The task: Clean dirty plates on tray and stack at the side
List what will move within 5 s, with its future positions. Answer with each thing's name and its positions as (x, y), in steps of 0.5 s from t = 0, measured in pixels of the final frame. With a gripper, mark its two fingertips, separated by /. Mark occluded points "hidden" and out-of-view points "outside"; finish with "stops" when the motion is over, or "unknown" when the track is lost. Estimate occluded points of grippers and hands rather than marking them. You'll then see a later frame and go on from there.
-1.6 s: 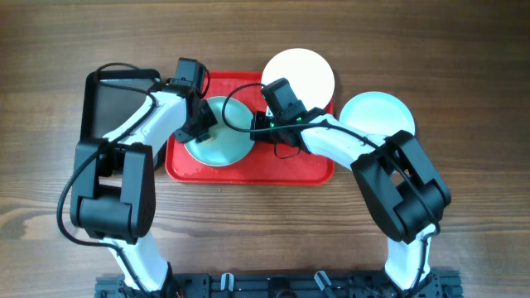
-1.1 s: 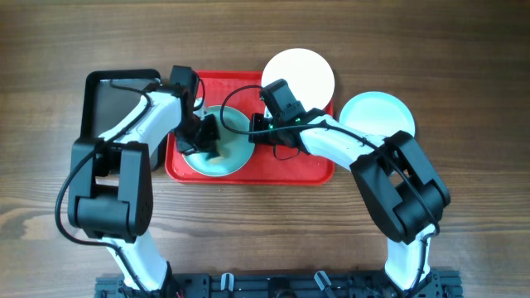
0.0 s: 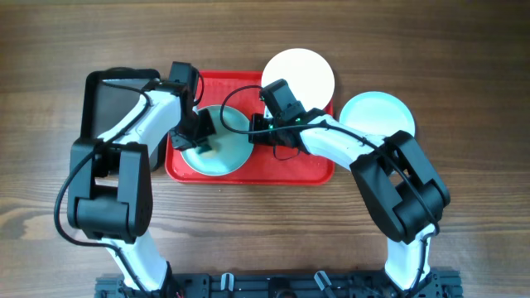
light blue plate: (217, 140) (216, 138) (215, 137) (215, 142) (215, 136) (214, 137) (221, 136) (243, 135) (253, 112) (261, 102) (263, 108)
green and yellow sponge: (204, 147) (203, 146) (203, 144) (220, 155) (234, 121) (195, 136) (168, 100) (171, 104) stops
robot's left gripper: (209, 144)/(210, 144) (235, 137)/(235, 137) (199, 141)/(199, 141) (226, 148)/(226, 148) (230, 122)/(231, 122) (189, 133)/(189, 133) (163, 94)/(163, 94) (166, 96)/(167, 96) stops
robot's right gripper: (251, 133)/(251, 133) (251, 133)/(251, 133) (250, 133)/(251, 133) (250, 134)/(250, 134) (251, 133)/(251, 133) (250, 133)/(251, 133) (256, 137)/(256, 137) (283, 124)/(284, 124) (285, 108)/(285, 108) (286, 100)/(286, 100) (279, 105)/(279, 105)

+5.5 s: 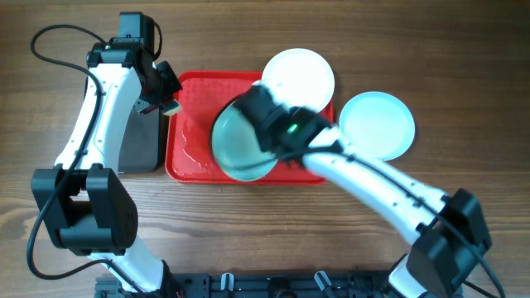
light blue plate: (248, 142) (315, 103) (382, 108) (376, 125) stops
white plate: (298, 83) (298, 83) (298, 83) (298, 83) (298, 83) (292, 95) (286, 107) (278, 119) (262, 132) (246, 144) (251, 145)
robot's right gripper: (281, 122)/(281, 122) (357, 96)/(357, 96) (419, 119)/(419, 119) (408, 130)/(417, 136) (362, 86)/(376, 91) (321, 96)/(328, 99) (322, 110)/(323, 111) (309, 132)/(309, 132) (278, 128)/(286, 125) (277, 128)/(287, 122) (281, 127)/(281, 127)

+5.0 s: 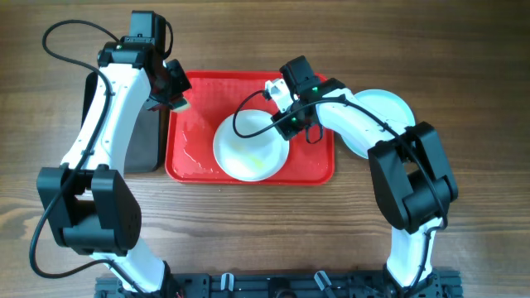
white plate: (251, 145) (247, 143) (233, 116) (233, 117) (234, 118) (234, 118) (231, 117) (228, 120) stops
green and yellow sponge: (180, 104) (180, 104) (180, 104) (183, 105) (187, 106) (190, 107) (190, 107) (192, 108) (198, 116) (209, 130) (229, 140)
robot's left gripper: (175, 95)/(175, 95) (175, 95)/(175, 95) (175, 96)/(176, 96) (182, 101)/(182, 101) (187, 99)/(187, 99) (187, 99)/(187, 99) (187, 99)/(187, 99) (187, 99)/(187, 99) (199, 115)/(199, 115) (210, 123)/(211, 123) (232, 135)/(232, 135)
robot's right gripper: (281, 127)/(281, 127) (281, 132)/(281, 132) (268, 117)/(269, 117) (264, 105)/(271, 105) (266, 107)/(267, 107) (263, 124)/(269, 126) (258, 117)/(265, 117) (260, 114)/(260, 114) (264, 120)/(264, 120) stops

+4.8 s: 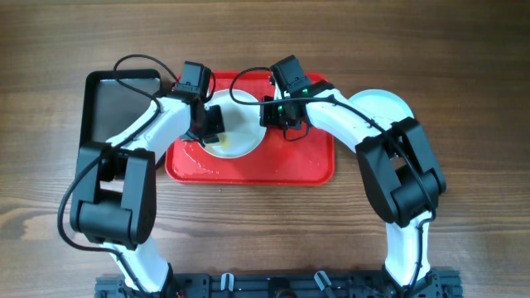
white plate: (230, 123) (230, 123) (230, 122) (233, 123) (231, 124) (227, 130) (225, 133) (223, 134) (220, 138) (218, 143) (218, 142)
green and yellow sponge: (215, 138) (237, 138) (223, 125) (226, 138) (225, 133) (211, 140) (221, 148) (241, 140) (226, 135) (208, 147) (221, 150)
robot's left gripper: (214, 132)/(214, 132) (242, 131)/(242, 131) (217, 119)/(217, 119) (230, 143)/(230, 143) (232, 124)/(232, 124) (207, 137)/(207, 137) (217, 140)/(218, 140) (250, 137)/(250, 137) (220, 127)/(220, 127) (206, 154)/(206, 154) (222, 124)/(223, 124)
robot's right gripper: (264, 121)/(264, 121) (265, 121)/(265, 121) (265, 121)/(265, 121) (266, 122)/(266, 122) (263, 129)/(264, 129) (261, 131)/(261, 131) (258, 133)/(258, 133) (256, 134)/(256, 134) (254, 136)/(254, 136) stops

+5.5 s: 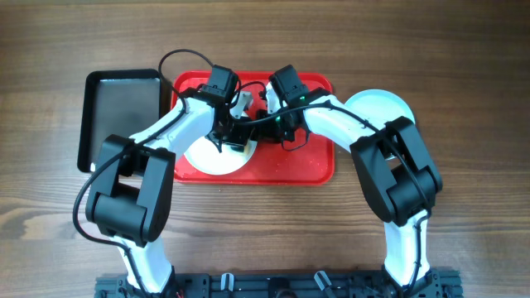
white plate: (219, 139) (222, 133) (225, 126) (227, 121) (227, 121) (226, 121) (225, 123) (229, 124) (251, 115) (273, 105) (283, 96)
green and yellow sponge: (241, 147) (234, 139) (227, 131) (223, 125) (226, 125) (222, 124) (209, 116) (202, 105) (202, 104) (201, 103) (210, 104)
robot's left gripper: (243, 141)/(243, 141) (207, 136)/(207, 136) (200, 121)/(200, 121) (224, 120)/(224, 120) (225, 121)/(225, 121) (226, 115)/(226, 115) (201, 128)/(201, 128) (197, 93)/(197, 93) (194, 93)/(195, 93) (197, 96)/(198, 96) (210, 97)/(210, 97)
robot's right gripper: (253, 137)/(254, 137) (262, 131)/(263, 131) (276, 123)/(276, 123) (264, 112)/(274, 114) (257, 118)/(259, 118) (260, 118)/(260, 118) (260, 119)/(260, 119) (260, 127)/(260, 127) (288, 118)/(288, 118) (307, 107)/(307, 107) (309, 98)/(309, 98)

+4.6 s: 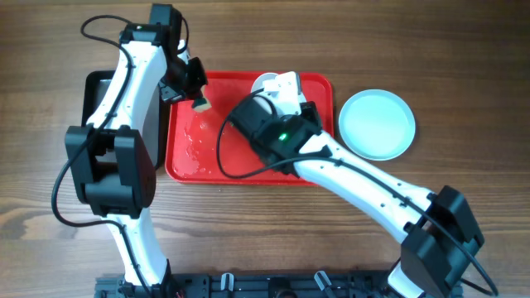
white plate: (277, 103) (285, 94) (287, 94) (285, 116) (314, 106) (360, 101) (376, 120) stops
green and yellow sponge: (201, 103) (212, 104) (212, 104) (212, 104) (212, 104) (212, 104) (212, 104) (182, 101) (137, 117) (128, 132) (127, 129)
robot's left gripper: (200, 97)/(200, 96) (210, 97)/(210, 97) (210, 97)/(211, 97) (210, 97)/(211, 97) (210, 97)/(211, 97) (210, 97)/(211, 97) (210, 97)/(211, 97) (179, 95)/(180, 94) (134, 112)/(135, 112) (114, 131)/(147, 112) (92, 90)/(129, 63)
robot's right gripper: (308, 105)/(308, 105) (310, 96)/(310, 96) (310, 93)/(311, 93) (306, 116)/(306, 116) (345, 101)/(345, 101) (417, 110)/(417, 111) (403, 126)/(416, 134) (381, 105)/(399, 115) (340, 109)/(361, 113) (340, 108)/(361, 113) (342, 103)/(365, 108)

